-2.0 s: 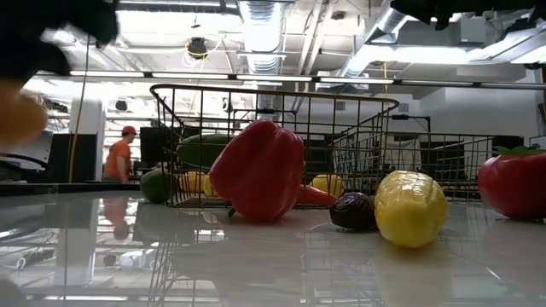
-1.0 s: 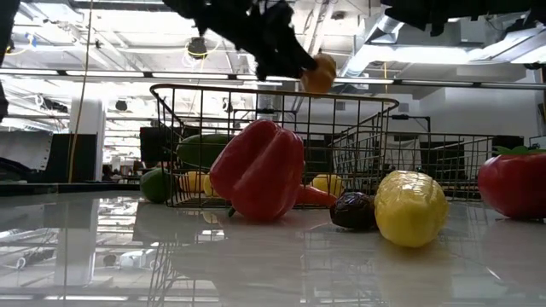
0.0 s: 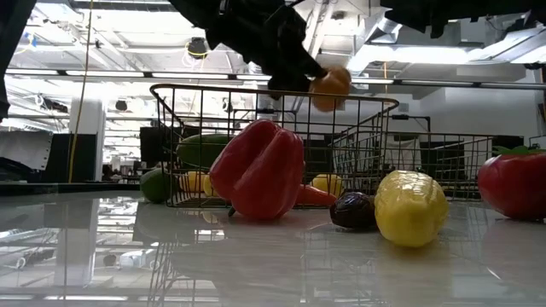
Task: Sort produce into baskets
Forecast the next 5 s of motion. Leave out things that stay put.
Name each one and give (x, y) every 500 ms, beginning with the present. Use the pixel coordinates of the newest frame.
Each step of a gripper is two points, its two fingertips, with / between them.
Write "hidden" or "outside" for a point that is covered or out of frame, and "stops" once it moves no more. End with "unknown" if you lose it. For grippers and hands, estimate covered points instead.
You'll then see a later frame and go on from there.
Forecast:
orange: (329, 89) (307, 117) (317, 177) (333, 182) stops
green cucumber: (235, 153) (235, 153) (238, 168) (251, 184) stops
robot's left gripper: (321, 91)/(324, 77) (298, 117)/(301, 108) (289, 115)/(288, 109) (275, 44)/(269, 32) (261, 25)/outside (294, 42)/(281, 3) (272, 66)/(235, 49) (267, 53)/(237, 53) (286, 59)/(256, 45) (322, 83)/(294, 85) (300, 126)/(262, 132)
robot's right gripper: (381, 4)/(386, 17) (381, 4)/(386, 17) (380, 7)/(385, 19) (380, 10)/(385, 23) (380, 10)/(385, 23) (380, 12)/(384, 25) (380, 13)/(384, 26) stops

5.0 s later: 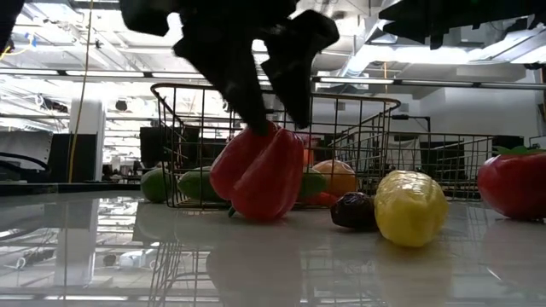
red bell pepper: (258, 171) (258, 171) (265, 154) (272, 136) (292, 50) (292, 92) (287, 169) (287, 177) stops
yellow corn cob: (410, 208) (410, 208) (410, 208) (410, 208) (410, 208) (410, 208) (410, 208) (410, 208) (410, 208) (410, 208) (395, 206)
green cucumber: (251, 184) (251, 184) (251, 184) (251, 184) (251, 184) (246, 184) (240, 184) (245, 185) stops
robot's left gripper: (300, 126)/(262, 132) (293, 128)/(255, 135) (286, 159)/(242, 175) (296, 133)/(263, 142) (317, 26)/(299, 20) (280, 80)/(269, 80) (290, 85)/(275, 83) (378, 11)/outside (396, 83)/(353, 71) (416, 114)/(357, 112) (465, 163)/(383, 178)

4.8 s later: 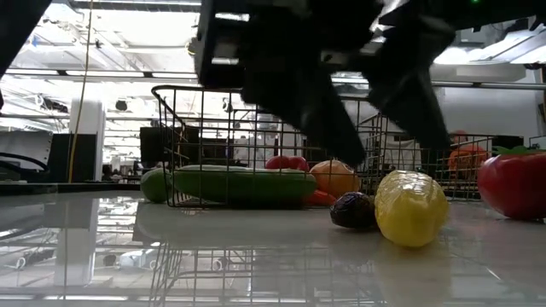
yellow corn cob: (410, 208) (371, 203) (361, 206) (372, 205) (369, 96) (328, 83) (320, 137) (325, 177) stops
small purple eggplant: (355, 211) hidden (290, 207) (282, 206) (277, 205) stops
robot's left gripper: (439, 146)/(362, 158) (420, 214)/(335, 228) (368, 207)/(298, 224) (353, 206)/(322, 218) (357, 115)/(331, 121) (311, 59)/(308, 55) (317, 78)/(309, 74) (330, 111)/(296, 111) (300, 169)/(265, 177) (311, 138)/(277, 143) (291, 198)/(254, 212)

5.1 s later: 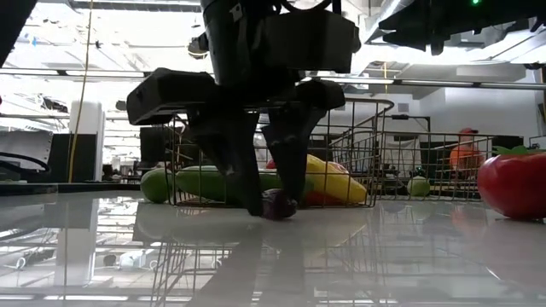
small purple eggplant: (275, 205) (274, 205) (267, 206) (285, 97) (296, 32) hidden hidden hidden hidden hidden hidden
robot's left gripper: (292, 198)/(256, 212) (292, 198)/(260, 211) (273, 205)/(271, 206) (295, 105)/(293, 105) (286, 70)/(286, 71) (274, 105)/(270, 115) (222, 83)/(217, 84) (154, 94)/(150, 90) (157, 149)/(149, 151) (168, 175)/(155, 190) (163, 179)/(153, 189)
robot's right gripper: (379, 27)/(383, 40) (379, 27)/(383, 40) (379, 27)/(383, 40) (379, 27)/(383, 40) (379, 27)/(383, 40) (379, 28)/(383, 41) (379, 31)/(383, 43) (379, 17)/(384, 31) stops

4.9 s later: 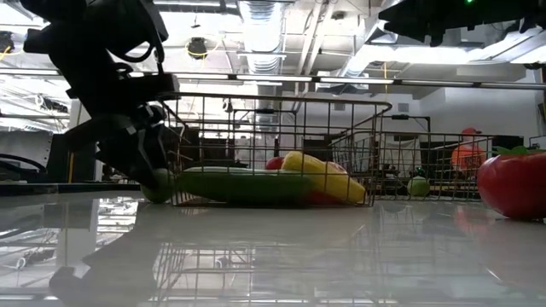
green lime: (158, 185) (157, 169) (156, 153) (183, 11) hidden hidden hidden (336, 82) (370, 131) (399, 186) (399, 186)
robot's left gripper: (166, 178)/(155, 190) (163, 178)/(155, 186) (161, 147)/(151, 151) (189, 17)/outside outside (280, 14)/(281, 10) (290, 41)/(294, 33) (340, 89)/(348, 85) (346, 105)/(359, 99) (295, 43)/(300, 37) outside
robot's right gripper: (379, 17)/(385, 28) (379, 17)/(385, 28) (379, 18)/(385, 29) (375, 21)/(381, 32) (351, 32)/(358, 43) (329, 22)/(335, 34) outside/(344, 7) outside/(360, 4) outside/(360, 10) outside/(356, 12) (360, 28)/(365, 45)

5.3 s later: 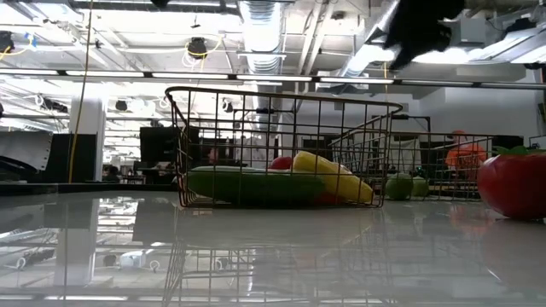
red tomato: (519, 184) (519, 184) (521, 184) (510, 173) (451, 116) (391, 113) (387, 176) (409, 182) (413, 182) (407, 182) (408, 182)
robot's left gripper: outside outside outside outside outside (204, 1)/outside (203, 5)/outside stops
robot's right gripper: (383, 54)/(391, 76) (471, 138)/(477, 144) (536, 186)/(519, 174) (518, 178)/(508, 166) (442, 116)/(457, 116) (379, 104)/(401, 105) (388, 118)/(409, 121) (458, 91)/(473, 110) outside outside (462, 110)/(476, 98)

